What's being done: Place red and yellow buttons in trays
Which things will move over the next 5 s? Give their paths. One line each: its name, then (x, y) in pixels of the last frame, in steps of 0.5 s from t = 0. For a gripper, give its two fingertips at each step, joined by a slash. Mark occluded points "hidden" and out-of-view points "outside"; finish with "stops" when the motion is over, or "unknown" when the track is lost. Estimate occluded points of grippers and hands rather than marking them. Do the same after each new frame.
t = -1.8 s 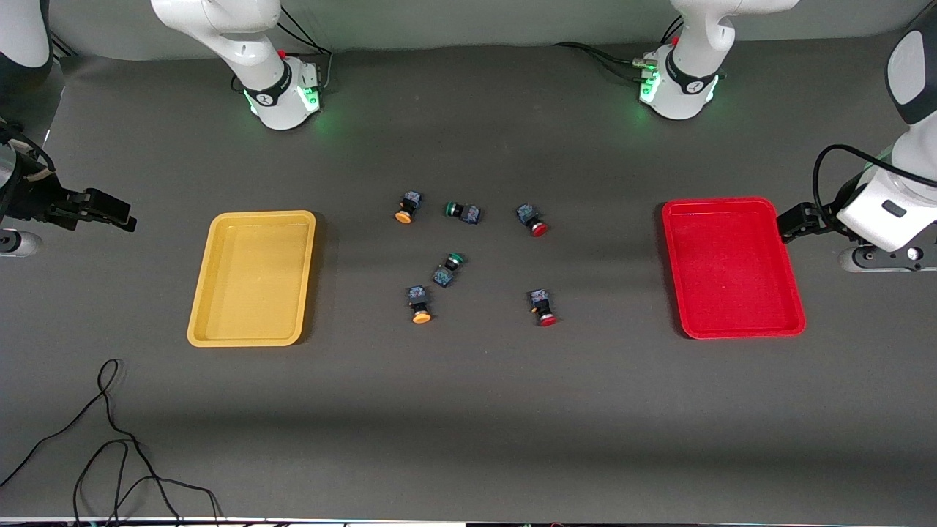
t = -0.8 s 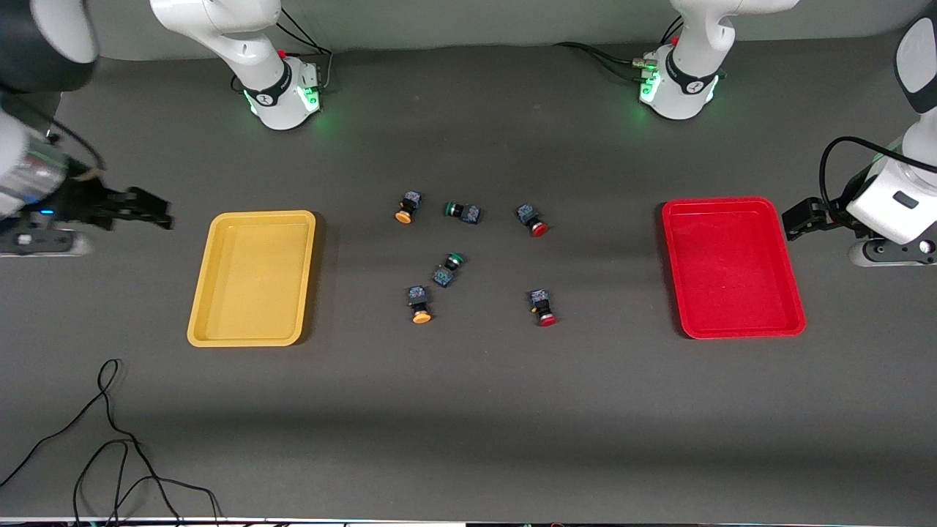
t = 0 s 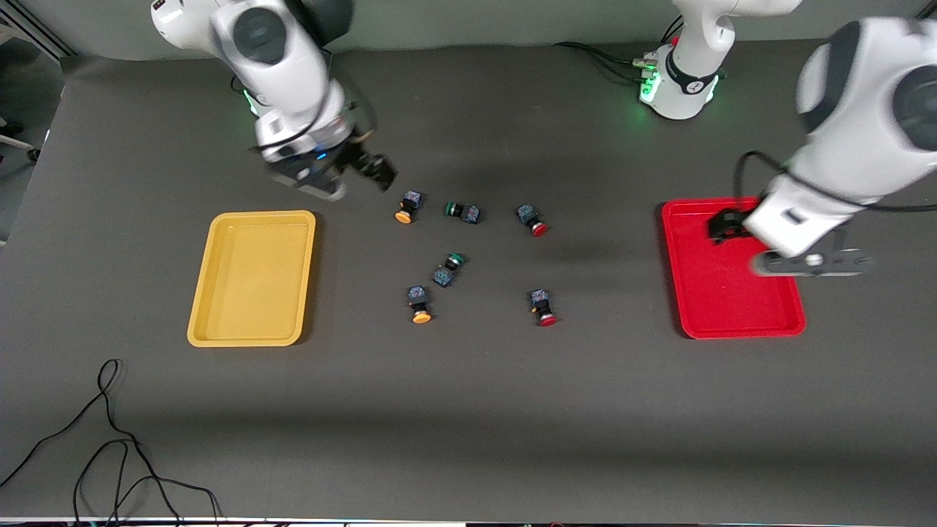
yellow button: (408, 206) (408, 206) (408, 206) (408, 206) (408, 206) (410, 207) (401, 202) (347, 219) (241, 247) (216, 263) (231, 277)
red button: (531, 220) (531, 220) (531, 220) hidden hidden hidden hidden hidden (694, 227) (689, 222) (684, 222)
robot's left gripper: (716, 241)/(774, 239) (616, 240)/(667, 235) (560, 238)/(603, 228) (535, 233)/(572, 220) (523, 232)/(557, 217) (518, 226)/(543, 212) (526, 231)/(541, 223) (585, 236)/(604, 228) (699, 231)/(721, 226) (696, 228)/(714, 225) (679, 220)/(698, 217)
robot's right gripper: (345, 172)/(385, 187) (383, 150)/(420, 165) (383, 158)/(418, 171) (389, 185)/(420, 197) (389, 202)/(419, 215) (403, 211)/(415, 216) (397, 205)/(409, 210) (352, 211)/(367, 215) (228, 258)/(244, 257) (208, 270)/(221, 267) (229, 282)/(241, 279)

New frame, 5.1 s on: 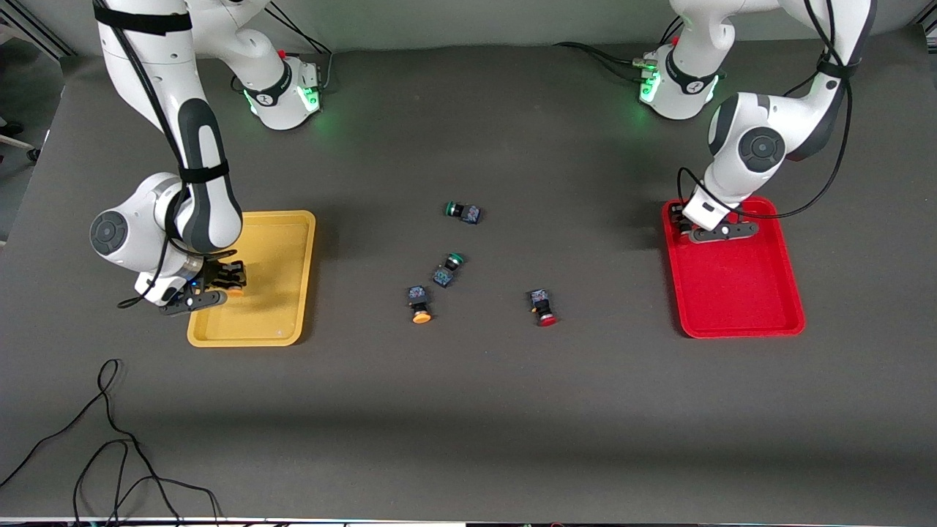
yellow button: (419, 305) (419, 305) (419, 305) (419, 305) (419, 305) (419, 305) (419, 305) (418, 304) (389, 295) (298, 286) (253, 282)
red button: (542, 306) (542, 306) (542, 306) (542, 306) (542, 306) hidden hidden (732, 274) (735, 260) (733, 253) (731, 253)
robot's left gripper: (678, 221)/(701, 218) (693, 239)/(739, 232) (618, 292)/(661, 283) (536, 306)/(575, 296) (534, 315)/(569, 306) (533, 315)/(557, 309) (556, 318)/(570, 315) (693, 296)/(710, 293) (740, 269)/(755, 268) (729, 258)/(754, 256) (776, 262)/(825, 257)
robot's right gripper: (228, 285)/(242, 282) (213, 296)/(250, 287) (206, 300)/(248, 291) (297, 287)/(340, 285) (375, 291)/(417, 291) (394, 305)/(433, 305) (402, 307)/(432, 307) (410, 309)/(426, 309) (389, 294)/(406, 295) (285, 286)/(303, 287) (248, 284)/(263, 284)

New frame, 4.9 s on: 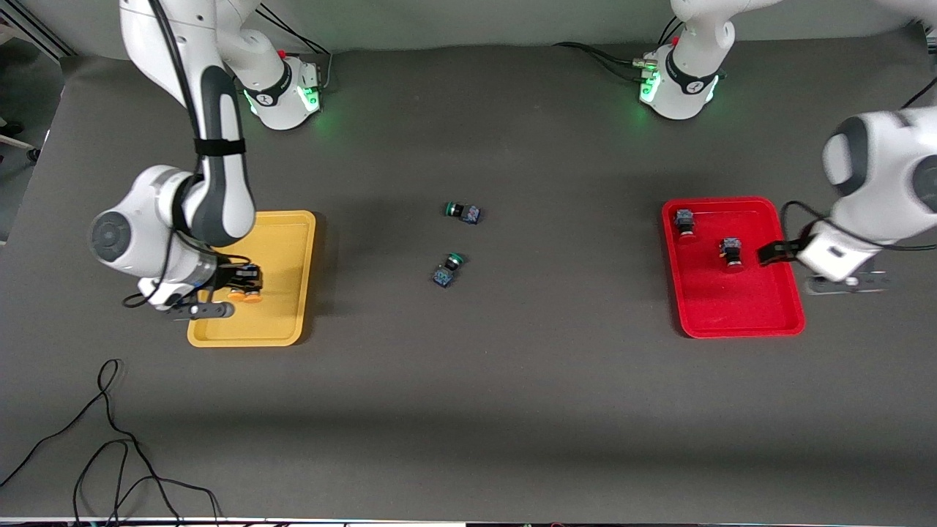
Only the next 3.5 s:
yellow button: (250, 283) (270, 281) stops
robot's left gripper: (765, 262)/(811, 258) (810, 258)/(870, 255) (790, 233)/(852, 230) (803, 204)/(867, 200) stops
robot's right gripper: (242, 285)/(258, 285) (260, 284)/(277, 283) (241, 293)/(278, 291) (207, 288)/(249, 285) (183, 271)/(230, 270) (148, 249)/(194, 249) (108, 229)/(156, 230) (95, 223)/(145, 224)

